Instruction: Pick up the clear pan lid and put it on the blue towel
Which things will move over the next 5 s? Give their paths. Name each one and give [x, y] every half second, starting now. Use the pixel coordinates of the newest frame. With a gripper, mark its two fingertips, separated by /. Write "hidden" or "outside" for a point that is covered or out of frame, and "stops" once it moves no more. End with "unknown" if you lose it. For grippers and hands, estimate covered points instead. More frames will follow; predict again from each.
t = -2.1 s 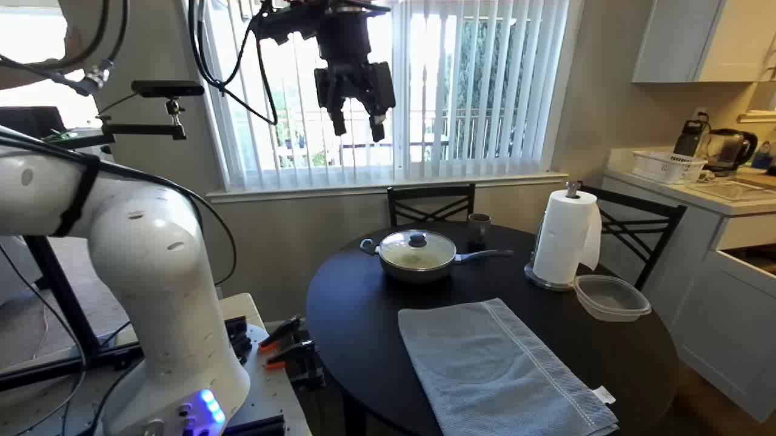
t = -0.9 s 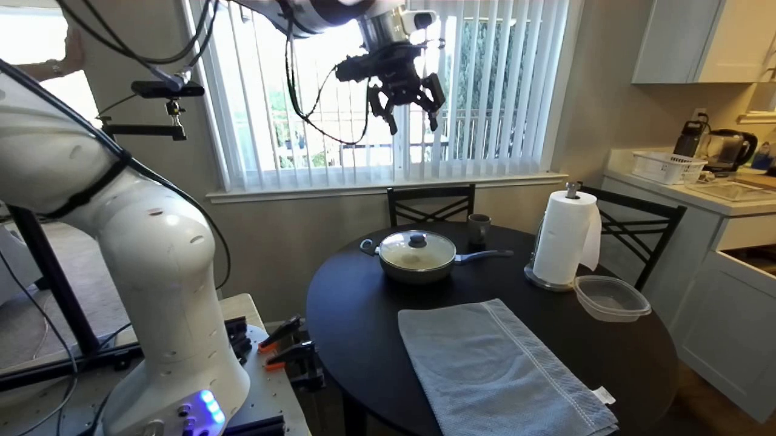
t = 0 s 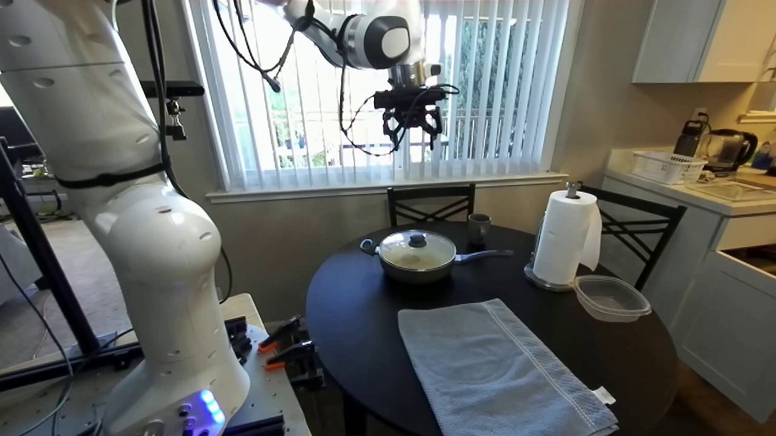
gripper: [431, 149]/[399, 150] [431, 149]/[399, 150] [418, 163]/[387, 163] [396, 204]/[368, 208] [418, 210]/[393, 214] [414, 213]/[391, 214] [417, 218]/[396, 215] [418, 218]/[397, 216] [421, 232]/[401, 227] [415, 237]/[396, 230] [424, 241]/[405, 234]

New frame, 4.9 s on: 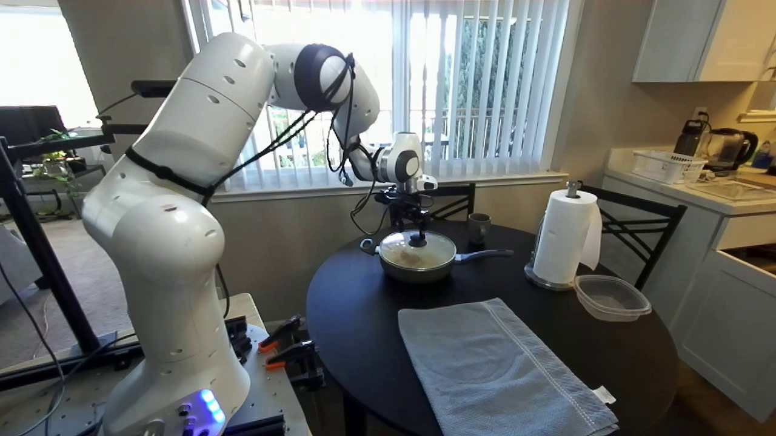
clear glass pan lid: [417, 248] [417, 248] [417, 248] [418, 249] [418, 249] [420, 249] [420, 249] [421, 240] [437, 236] [451, 256] [451, 293]
gripper: [422, 240]/[403, 233] [427, 243]/[409, 236] [428, 242]/[415, 237] [430, 243]/[415, 237] [432, 243]/[414, 237] [428, 243]/[417, 238] [428, 243]/[417, 239] [426, 231]/[415, 228] [440, 223]/[429, 220] [463, 241]/[454, 235] [454, 289]/[449, 277]

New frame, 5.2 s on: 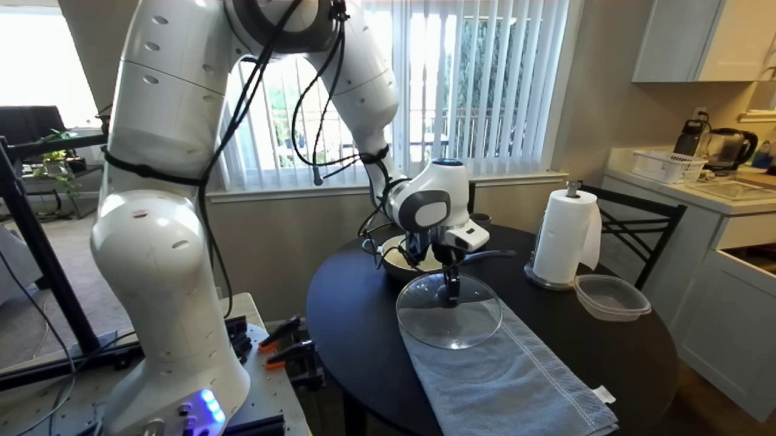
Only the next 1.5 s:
clear glass pan lid: [449, 310] [451, 327] [458, 341] [460, 348]
gripper: [452, 304]/[450, 291] [453, 320]/[451, 307] [462, 332]/[461, 317] [466, 321]/[464, 299]

